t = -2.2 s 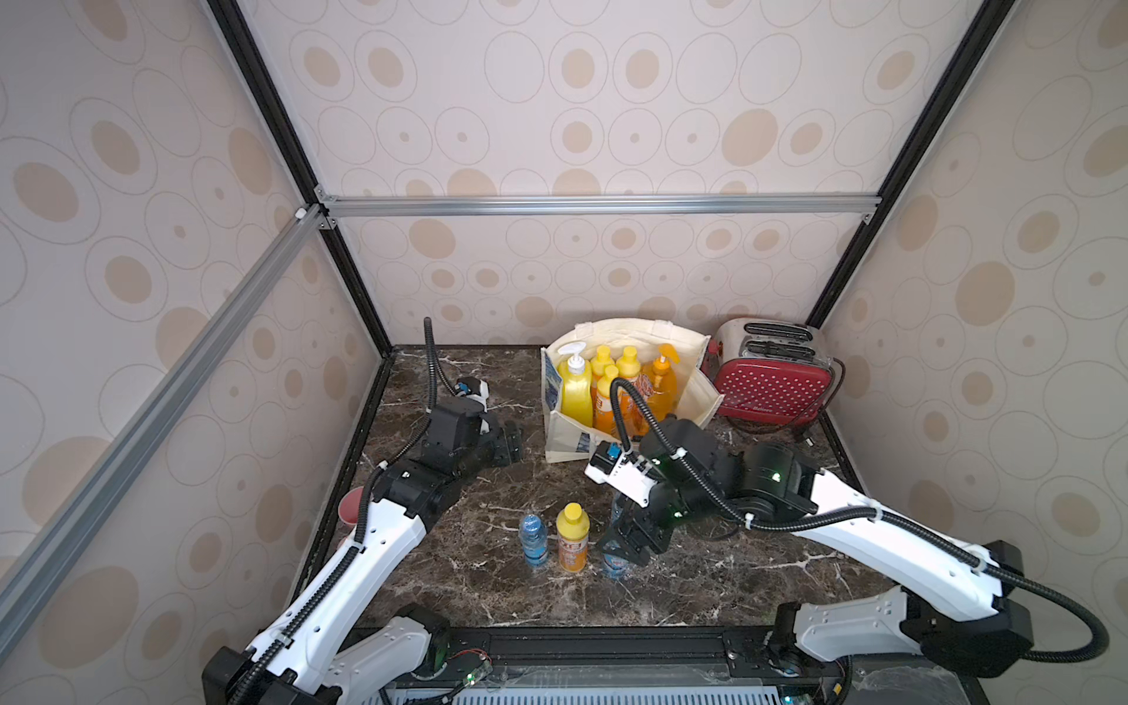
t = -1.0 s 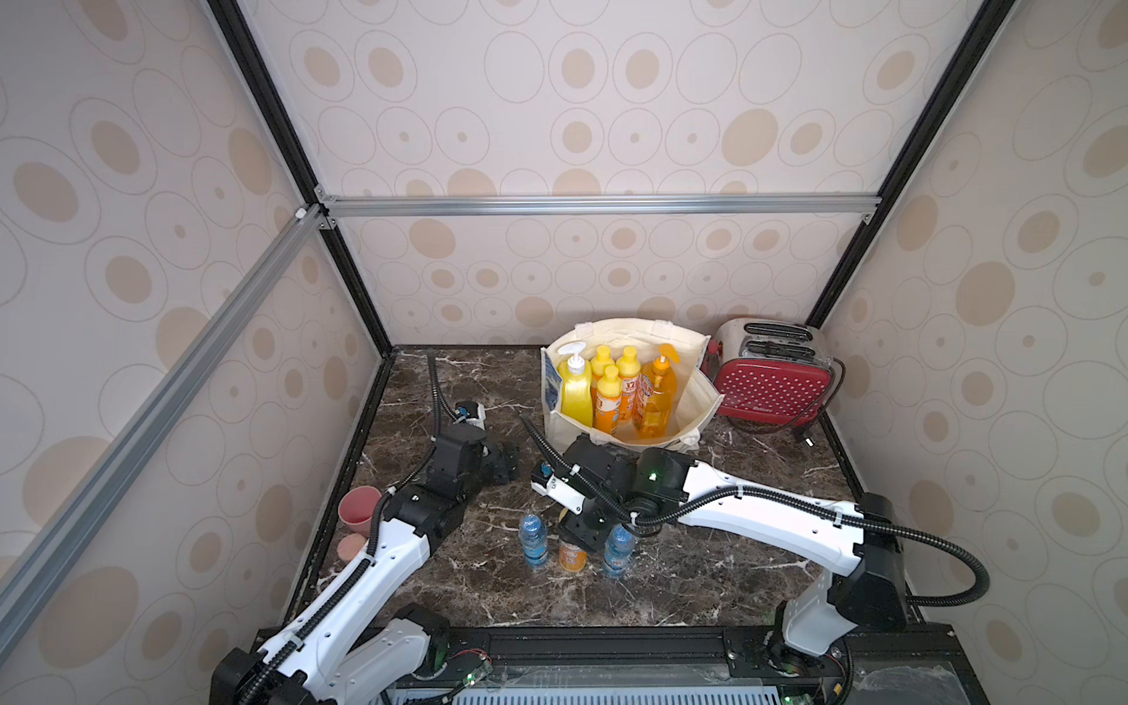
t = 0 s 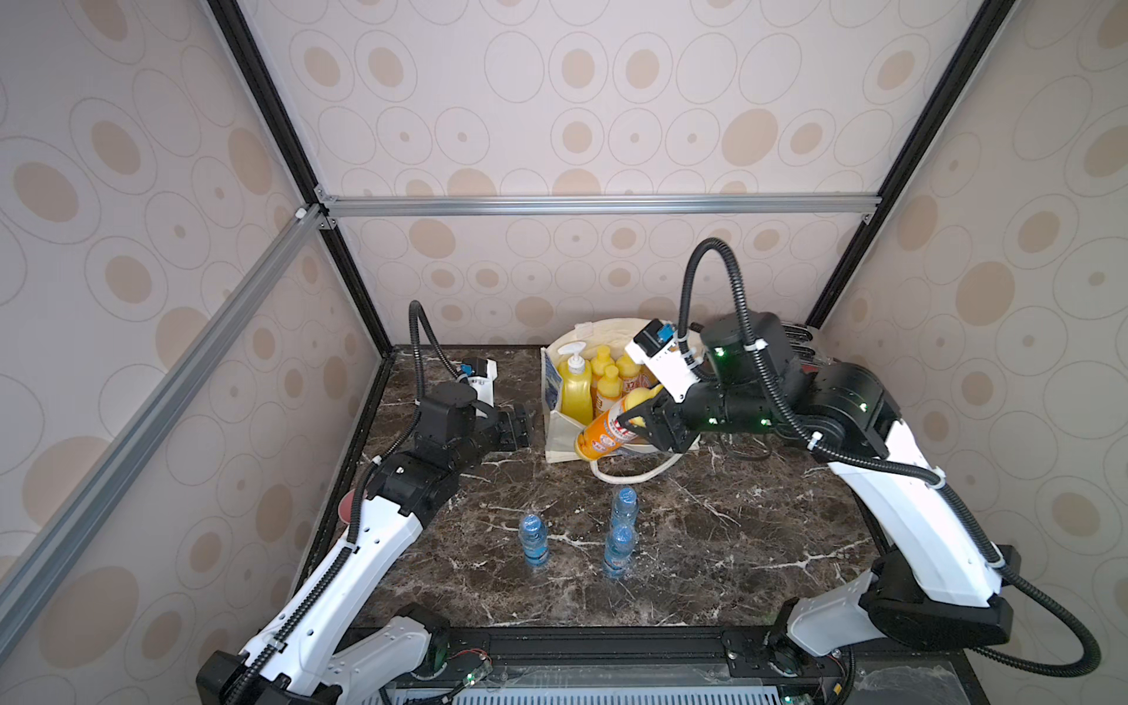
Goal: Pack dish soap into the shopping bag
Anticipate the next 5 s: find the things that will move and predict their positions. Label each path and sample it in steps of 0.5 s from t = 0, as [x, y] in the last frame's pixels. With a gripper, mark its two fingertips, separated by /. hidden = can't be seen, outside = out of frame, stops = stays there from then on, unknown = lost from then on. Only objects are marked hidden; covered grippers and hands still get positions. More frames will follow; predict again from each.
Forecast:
orange bottle with yellow cap: [613, 425] [636, 401] [643, 387] [630, 393] [631, 402] stops
robot's left gripper: [504, 410]/[541, 409] [536, 410]/[572, 412] [550, 416]/[571, 418] [559, 416]/[571, 417] [560, 416]/[571, 417] [561, 415]/[571, 416] [562, 412]/[571, 413] [544, 371]/[573, 372] [563, 390]/[565, 390] [560, 390]/[561, 390] [555, 390]/[572, 392]
robot's right gripper: [615, 419]/[634, 398] [660, 362]/[686, 346] [629, 366]/[651, 353] [619, 370]/[640, 360] [622, 378]/[642, 372] [627, 353]/[659, 343] [658, 373]/[683, 366] [692, 370]/[730, 358] [705, 373]/[705, 373] [718, 379]/[718, 379] [680, 361]/[696, 357]

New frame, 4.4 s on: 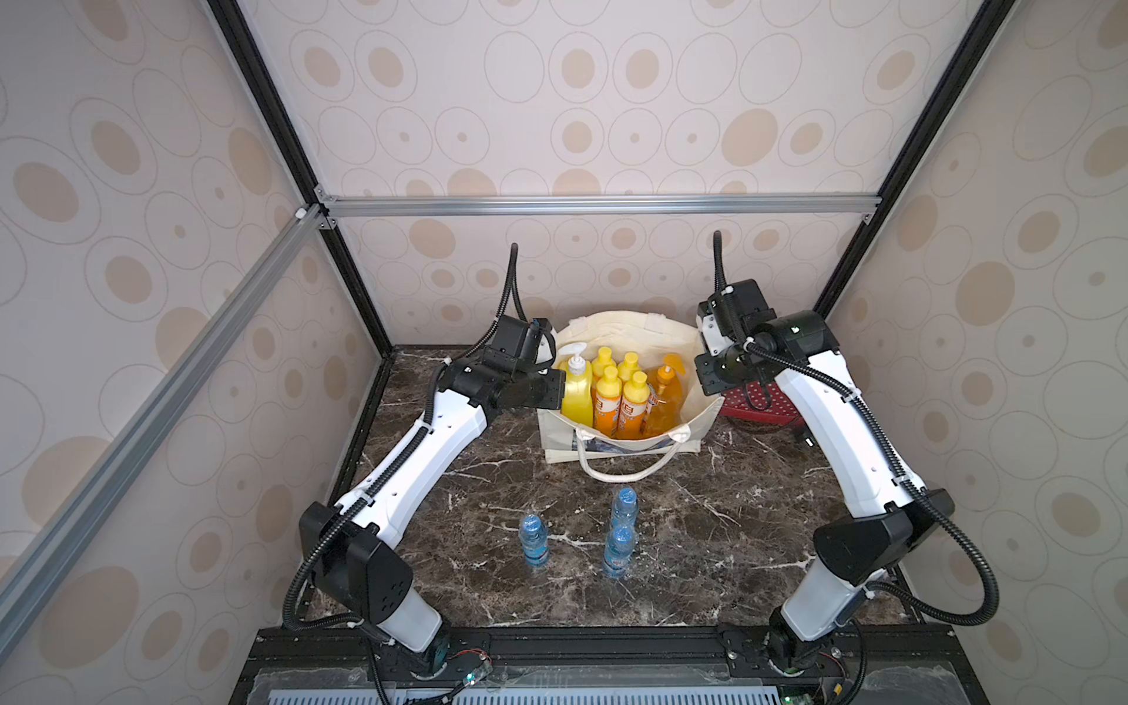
robot's left gripper: [559, 389]/[560, 390] [556, 388]/[572, 390] [548, 400]/[567, 403] [549, 401]/[569, 403] [550, 400]/[570, 402] [554, 400]/[567, 402] [556, 401]/[567, 402] [555, 401]/[567, 402] [538, 398]/[571, 402] [493, 410]/[534, 412] [471, 447]/[513, 444]
robot's right gripper: [712, 375]/[712, 375] [696, 362]/[712, 358] [656, 389]/[670, 385] [661, 382]/[685, 377] [651, 370]/[670, 366] [657, 367]/[671, 365] [662, 364]/[676, 364] [656, 364]/[670, 364] [644, 357]/[676, 355] [649, 404]/[677, 387] [633, 523]/[656, 495]

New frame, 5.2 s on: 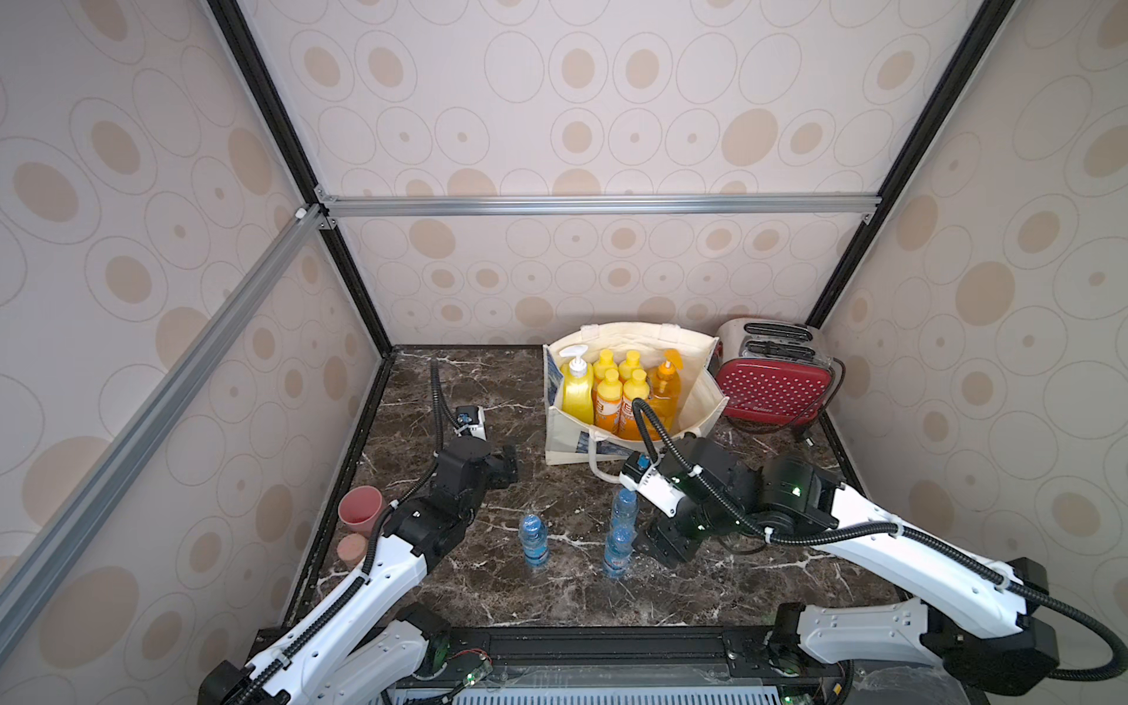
blue water bottle: [619, 546] [619, 546] [621, 538] [641, 479] [679, 390] [686, 404] [691, 404] [684, 404] [677, 404] [671, 394] [665, 378]
robot's left gripper: [470, 445]/[512, 443] [471, 443]/[513, 441] [472, 443]/[513, 440] [474, 444]/[515, 441] [479, 443]/[519, 441] [514, 397]/[558, 399] [542, 406]/[584, 410] [542, 396]/[585, 401] [588, 380]/[633, 402] [637, 388]/[674, 413] [659, 357]/[691, 380]
robot's right gripper: [628, 546]/[649, 516] [608, 549]/[630, 524] [608, 540]/[615, 531] [611, 485]/[620, 475] [674, 363]/[685, 358] [678, 380]/[688, 377] [684, 379]/[694, 376] [682, 388]/[692, 387] [680, 380]/[690, 379] [674, 345]/[683, 343] [667, 354]/[675, 351]

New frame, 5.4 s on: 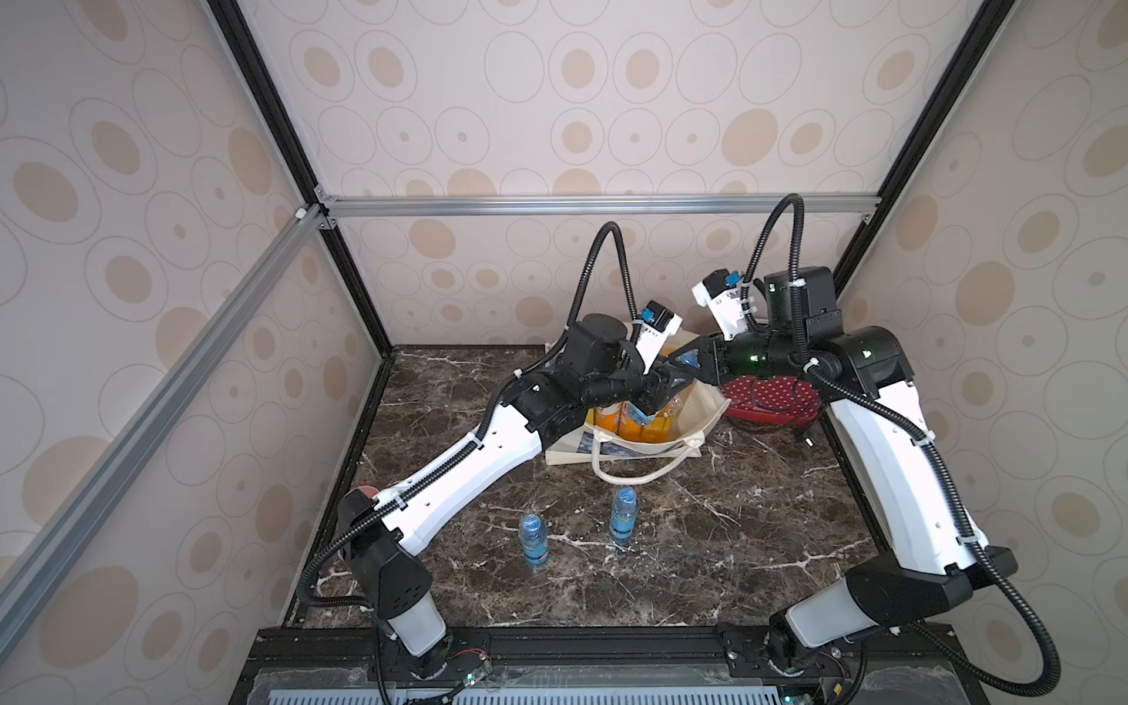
blue water bottle: [663, 386] [659, 386] [668, 372] [685, 361] [696, 380] [694, 396] hidden [665, 444] stops
robot's left gripper: [670, 362]/[688, 375] [665, 363]/[682, 375] [662, 348]/[680, 357] [678, 339]/[695, 345] [692, 359]/[708, 364] [692, 368]/[709, 375] [686, 360]/[722, 377] [579, 345]/[629, 357] [534, 405]/[583, 415] [530, 424]/[578, 435] [529, 426]/[576, 437]
robot's right gripper: [666, 358]/[674, 355] [691, 349]/[719, 341] [696, 375]/[722, 371] [712, 388]/[712, 388] [719, 382]/[719, 382] [721, 383]/[721, 383] [722, 387]/[722, 387] [721, 410]/[741, 408] [700, 419]/[718, 416] [694, 403]/[720, 399] [709, 437]/[711, 436]

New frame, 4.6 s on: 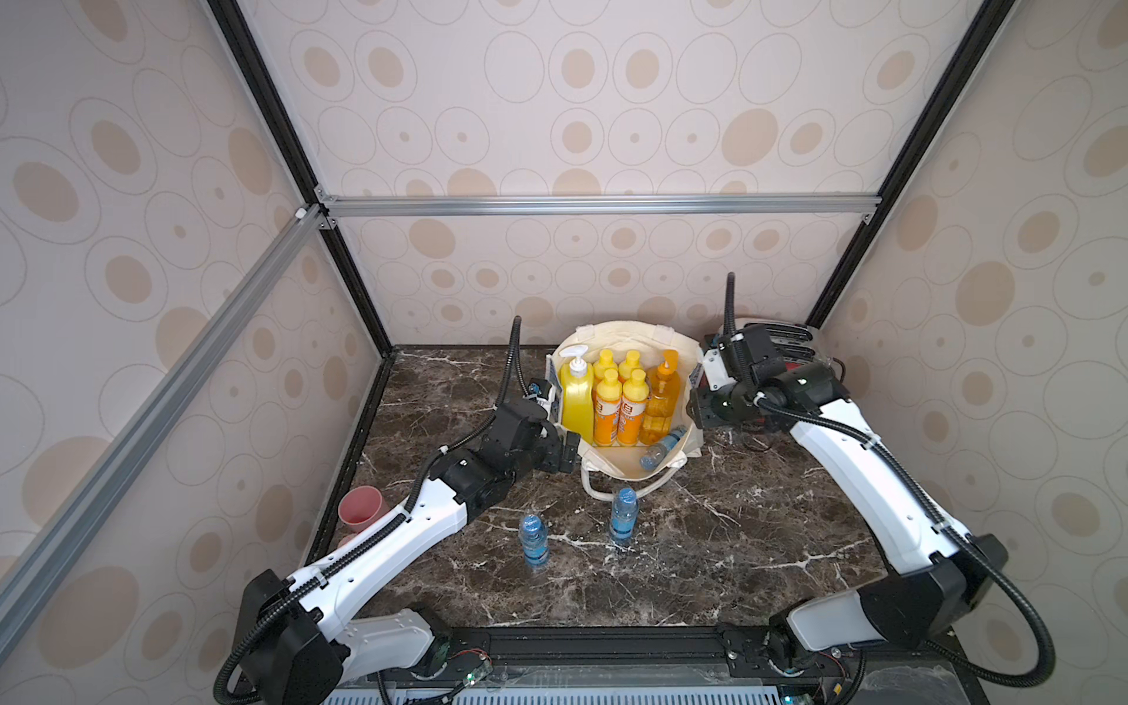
blue water bottle: [622, 513] [622, 513] [622, 513] [622, 513] [622, 513] [622, 512] [619, 507] [629, 474] [672, 408] [687, 398] [691, 382]
robot's left gripper: [529, 426]/[576, 437] [530, 425]/[577, 436] [533, 427]/[579, 438] [524, 417]/[573, 425] [488, 407]/[535, 403] [488, 432]/[532, 426] [486, 445]/[530, 438] [499, 414]/[542, 409] [525, 350]/[569, 348] [518, 378]/[562, 378] [541, 389]/[584, 393]
robot's right gripper: [687, 408]/[707, 404] [714, 443]/[715, 443] [707, 454]/[721, 452] [688, 433]/[706, 428] [620, 510]/[639, 489] [611, 519]/[633, 501] [614, 504]/[625, 496] [630, 459]/[641, 450] [672, 403]/[686, 397] [684, 384]/[697, 379] [690, 363]/[703, 361]

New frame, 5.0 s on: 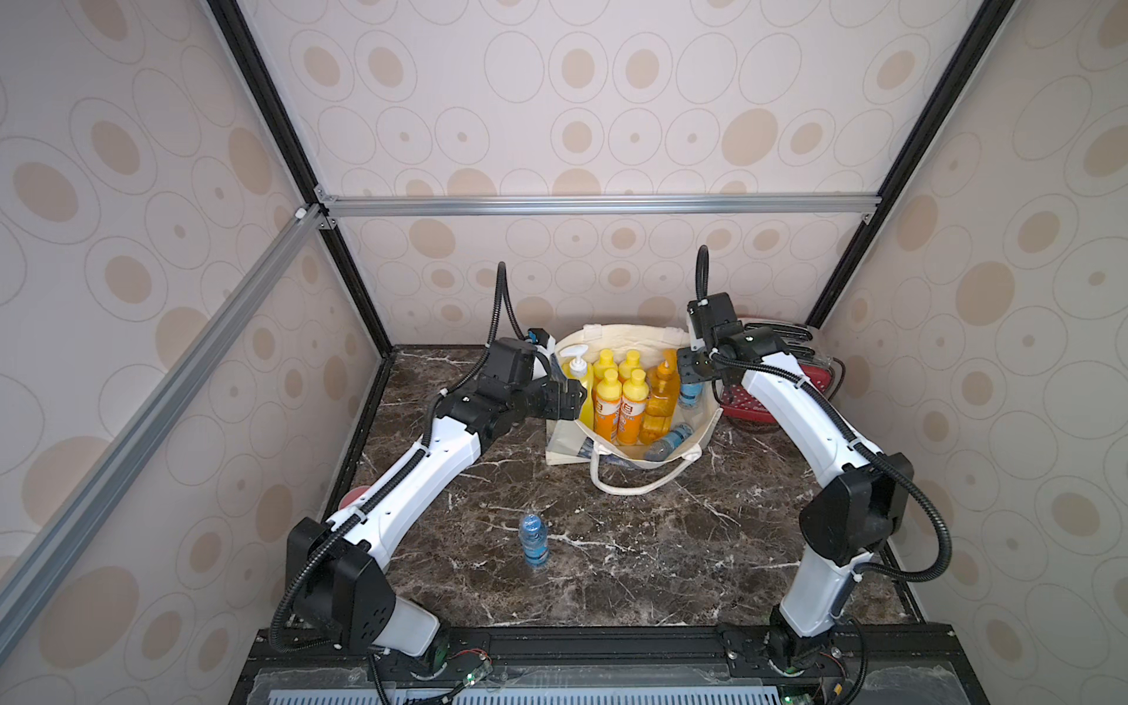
blue water bottle: [691, 382] [686, 386] [680, 406] stops
blue water bottle: [532, 538] [532, 538] [532, 538] [532, 538] [532, 538] [532, 538] [532, 538] [545, 518] [583, 469] [682, 414] [682, 411]
robot's left gripper: [541, 389]/[584, 393] [545, 392]/[588, 397] [546, 390]/[589, 395] [518, 385]/[565, 389] [457, 387]/[507, 379] [430, 397]/[477, 382] [435, 398]/[481, 382] [448, 391]/[493, 380] [485, 383]/[529, 383] [516, 382]/[559, 390] [530, 382]/[573, 393]
robot's right gripper: [690, 363]/[703, 361] [686, 366]/[699, 365] [680, 367]/[704, 365] [636, 386]/[660, 374] [576, 505]/[594, 482] [531, 535]/[551, 506] [513, 543]/[533, 513] [523, 530]/[531, 519] [584, 450]/[593, 440] [683, 395]/[695, 390] [681, 394]/[693, 390]

